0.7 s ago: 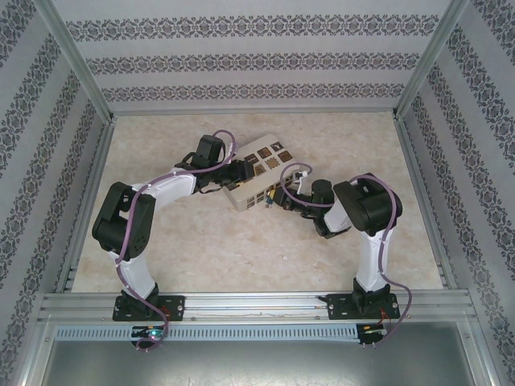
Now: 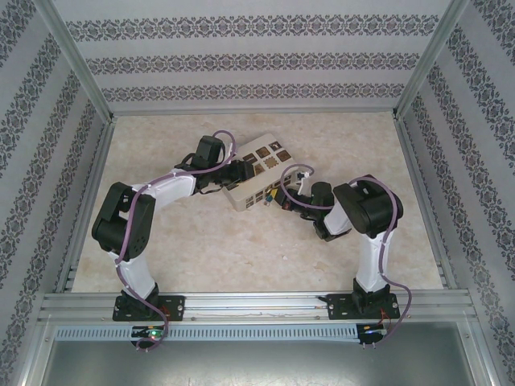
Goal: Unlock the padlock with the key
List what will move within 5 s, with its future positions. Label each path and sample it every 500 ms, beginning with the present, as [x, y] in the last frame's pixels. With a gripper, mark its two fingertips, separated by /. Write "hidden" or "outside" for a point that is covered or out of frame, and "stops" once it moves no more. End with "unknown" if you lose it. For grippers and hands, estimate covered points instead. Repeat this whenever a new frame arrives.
small blue padlock: [269, 197] [270, 193] [272, 188] [286, 187] [296, 207] [304, 232] [303, 246] stops
small metal key: [266, 203] [266, 199] [268, 193] [282, 194] [293, 214] [303, 240] [301, 255] stops
robot's left gripper: [249, 178]/[255, 175] [248, 178]/[255, 175] [248, 178]/[255, 175] [237, 171]/[248, 168] [200, 173]/[217, 168] [175, 171]/[195, 164] [173, 172]/[194, 165] [170, 172]/[191, 165] [154, 169]/[180, 162] [136, 177]/[165, 167] [132, 190]/[163, 182]
robot's right gripper: [273, 191]/[273, 191] [275, 187]/[275, 187] [278, 183]/[278, 183] [291, 183]/[291, 183] [300, 195]/[300, 195] [306, 227]/[306, 227] [304, 240]/[304, 240] [302, 238]/[306, 239] [304, 220]/[316, 220] [316, 198]/[334, 198] [328, 186]/[357, 188]

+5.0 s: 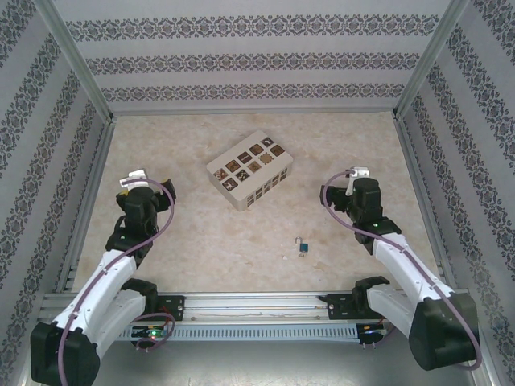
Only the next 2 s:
robot's left gripper: [132, 190]/[163, 182] [130, 190]/[160, 183] [134, 187]/[163, 181] [140, 183]/[168, 178] [147, 183]/[174, 180]
robot's right gripper: [328, 187]/[356, 188] [337, 176]/[365, 180] [335, 177]/[362, 179] [334, 173]/[361, 174] [334, 173]/[361, 174]

